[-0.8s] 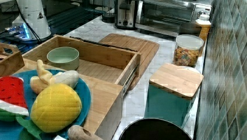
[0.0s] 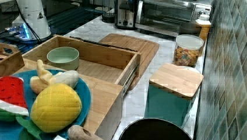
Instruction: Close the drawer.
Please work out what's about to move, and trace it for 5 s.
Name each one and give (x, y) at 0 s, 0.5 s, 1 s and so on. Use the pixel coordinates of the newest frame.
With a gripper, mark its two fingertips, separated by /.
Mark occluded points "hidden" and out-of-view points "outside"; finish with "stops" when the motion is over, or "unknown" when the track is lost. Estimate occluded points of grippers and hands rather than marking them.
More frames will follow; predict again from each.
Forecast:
wooden drawer with black handle: (86, 63) (86, 63) (86, 63) (86, 63) (86, 63) (86, 63) (85, 64) (81, 67) (70, 77) (63, 83) (61, 85)
robot gripper: outside outside outside (122, 28)/(123, 27) (115, 38)/(117, 38) (112, 46)/(114, 45) (107, 49)/(109, 48) (100, 52)/(102, 51) (89, 63)/(92, 62) (83, 69)/(86, 67) (80, 71)/(83, 70)

